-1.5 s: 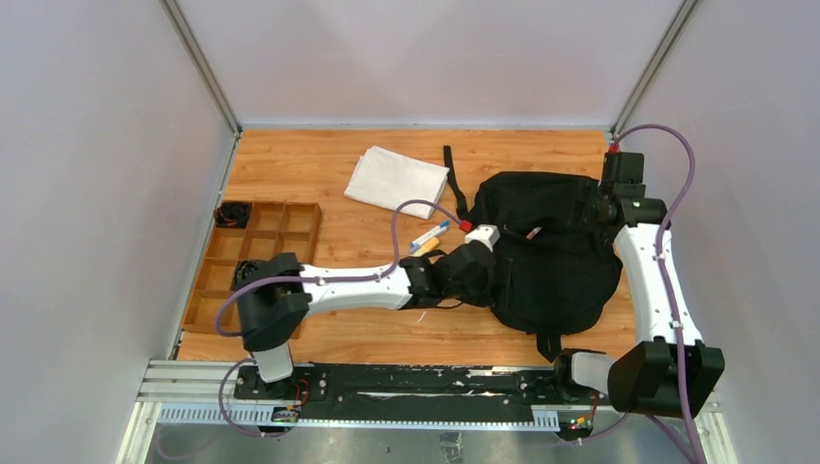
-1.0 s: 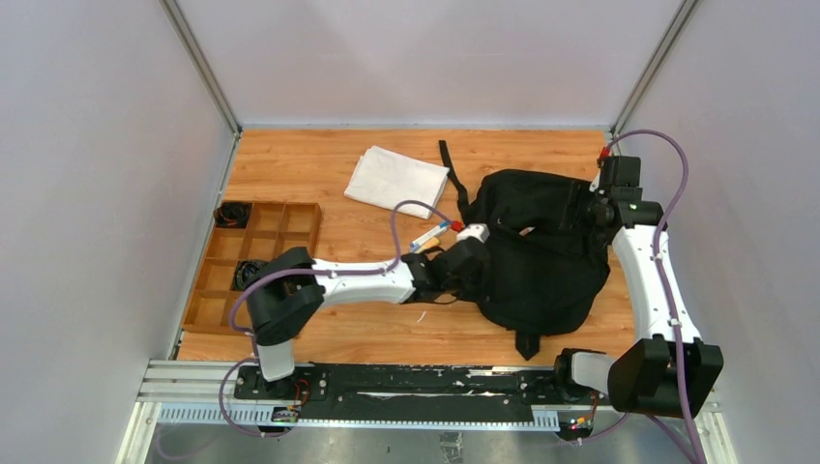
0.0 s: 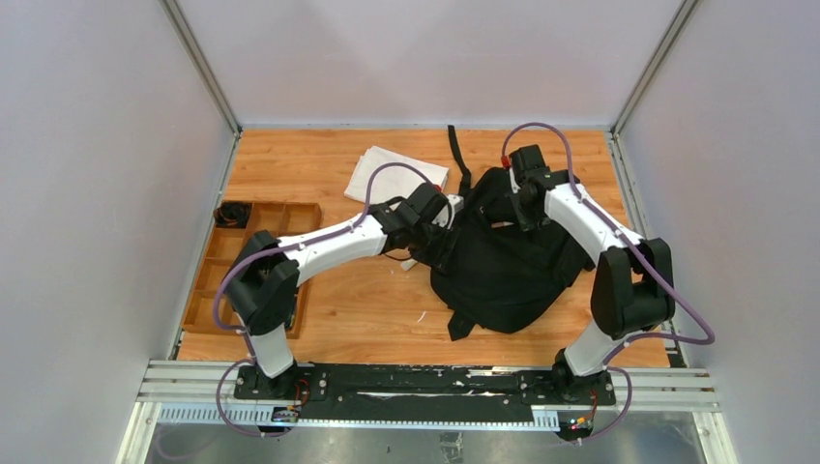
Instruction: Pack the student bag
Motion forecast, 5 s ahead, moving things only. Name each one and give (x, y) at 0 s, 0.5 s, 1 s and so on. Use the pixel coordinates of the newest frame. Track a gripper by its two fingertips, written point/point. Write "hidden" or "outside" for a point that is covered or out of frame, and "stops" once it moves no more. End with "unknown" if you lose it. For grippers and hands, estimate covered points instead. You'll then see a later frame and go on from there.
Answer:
black backpack: (510, 251) (516, 262) (522, 272) stops
robot's left gripper: (438, 264)/(453, 270) (453, 271)/(453, 271) (460, 253)/(468, 256) (435, 223)/(450, 227) (427, 242)/(442, 245) (429, 243)/(445, 245) (430, 247)/(445, 249) (431, 247)/(446, 249) (432, 247)/(446, 250) (426, 246)/(439, 248) (401, 252)/(420, 261)
robot's right gripper: (532, 228)/(533, 227) (544, 241)/(544, 241) (542, 267)/(560, 268) (536, 258)/(554, 257) (535, 258)/(553, 253) (537, 255)/(565, 245) (541, 255)/(569, 242) (552, 243)/(586, 235) (548, 250)/(577, 243) (557, 250)/(557, 250) (556, 251)/(556, 251)

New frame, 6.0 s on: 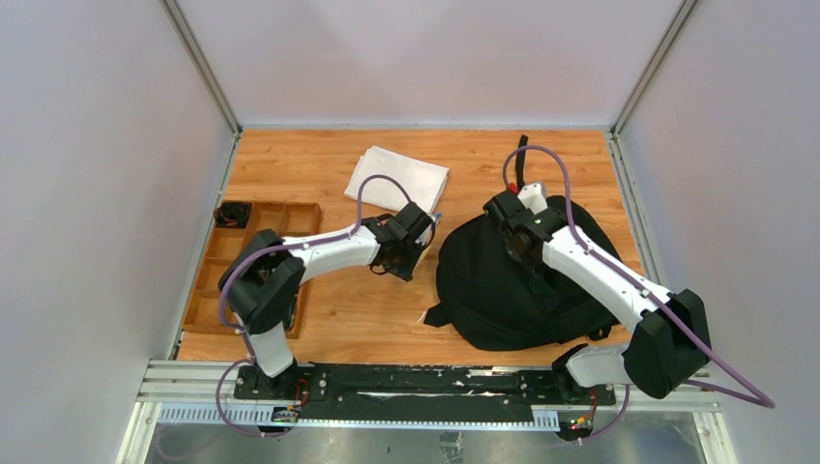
yellow highlighter: (419, 255) (461, 256) (514, 269) (525, 267) (534, 260) hidden hidden hidden hidden hidden hidden
robot's left gripper: (403, 274)/(408, 276) (442, 269)/(446, 270) (506, 288)/(510, 287) (521, 285)/(524, 282) (534, 274)/(538, 271) (542, 271)/(553, 262) (515, 289)/(522, 285) (448, 255)/(463, 260) (403, 225)/(422, 232) stops

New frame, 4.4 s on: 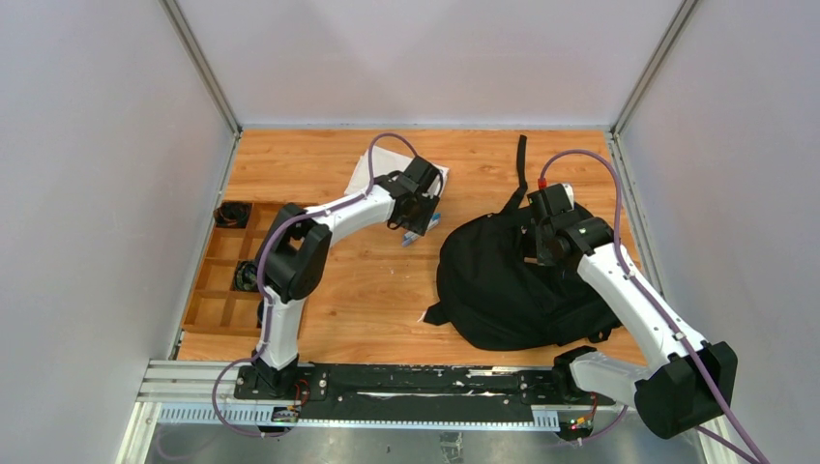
white marker with blue cap: (422, 227) (421, 226) (420, 226) (420, 225) (420, 225) (420, 224) (420, 225) (423, 227) (423, 237) (419, 217) (462, 248)
robot's left gripper: (405, 225)/(421, 231) (407, 223)/(420, 228) (407, 223)/(420, 228) (407, 217)/(420, 221) (407, 220)/(420, 225) (411, 222)/(422, 226) (419, 227)/(427, 230) (422, 230)/(425, 231) (421, 239)/(423, 240) (416, 217)/(418, 218) (468, 268)/(469, 268)

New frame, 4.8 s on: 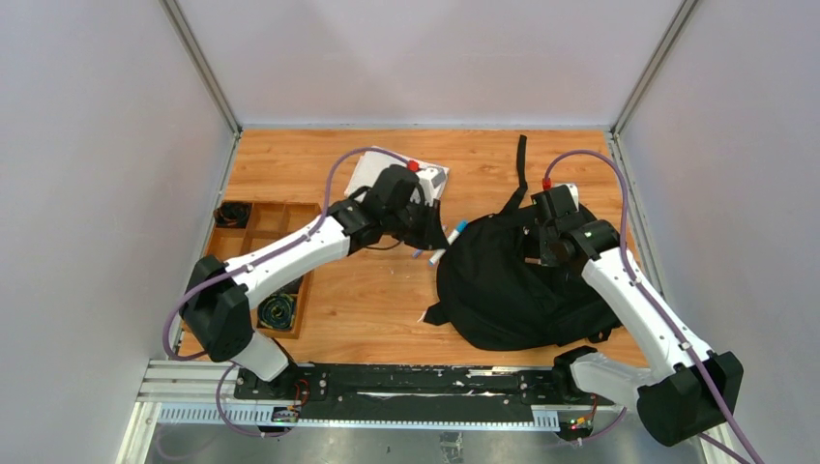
white marker with blue cap: (448, 241) (488, 261) (524, 278) (535, 272) (548, 263) (551, 268) stops
robot's left gripper: (446, 245)/(448, 245) (508, 284)/(509, 284) (525, 279)/(526, 278) (536, 271)/(538, 271) (550, 262)/(551, 262) (549, 266)/(560, 263) (524, 283)/(534, 284) (459, 270)/(472, 278) (403, 243)/(419, 252) (424, 233)/(439, 244) (428, 235)/(436, 241)

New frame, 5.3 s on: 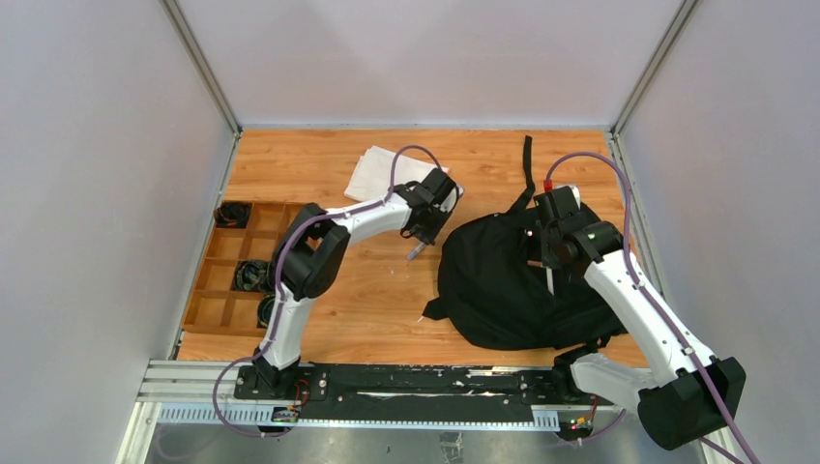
white pen with purple cap: (423, 245) (456, 273) (495, 299) (527, 293) (536, 281) (542, 264) (547, 260) (547, 261) (546, 265) stops
robot's left gripper: (427, 240)/(428, 240) (431, 208)/(432, 209) (503, 295)/(504, 296) (533, 294)/(534, 294) (539, 269)/(539, 269) (546, 257)/(546, 257) (550, 250)/(551, 250) (546, 255)/(552, 253) (524, 276)/(531, 276) (490, 234)/(498, 236) (490, 229)/(499, 231)
robot's right gripper: (558, 258)/(558, 258) (558, 258)/(558, 258) (556, 258)/(556, 258) (557, 257)/(557, 257) (559, 259)/(559, 259) (559, 259)/(559, 259) (557, 260)/(557, 260) (556, 260)/(556, 260) (556, 260)/(556, 260) (533, 268)/(552, 268) (531, 229)/(549, 231)

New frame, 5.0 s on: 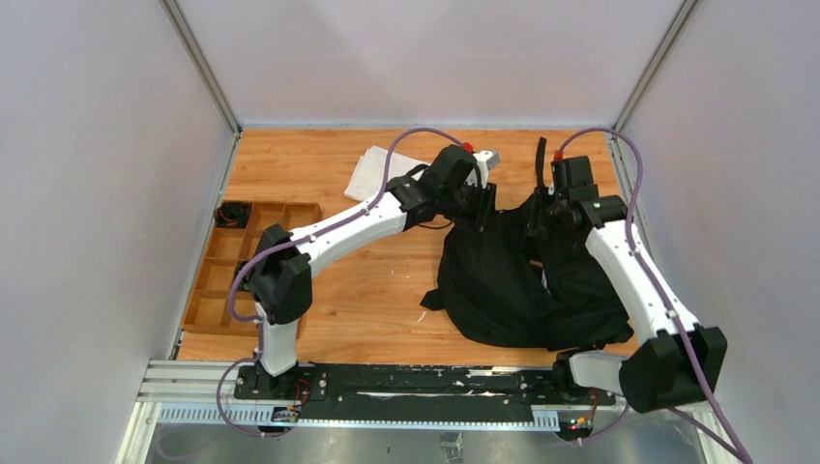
robot's left gripper: (491, 228)/(499, 231) (484, 242)/(494, 244) (493, 238)/(505, 240) (508, 235)/(521, 236) (508, 221)/(518, 229) (503, 220)/(508, 234) (519, 212)/(523, 227) (526, 219)/(527, 232) (530, 228)/(530, 228) (526, 222)/(527, 223) (522, 217)/(522, 217)
robot's right gripper: (532, 231)/(549, 233) (523, 215)/(532, 216) (534, 212)/(534, 212) (538, 225)/(538, 225) (538, 225)/(538, 225) (535, 226)/(535, 226) (538, 225)/(538, 225) (540, 225)/(540, 225) (540, 231)/(540, 231) (539, 243)/(539, 243) (539, 253)/(539, 253)

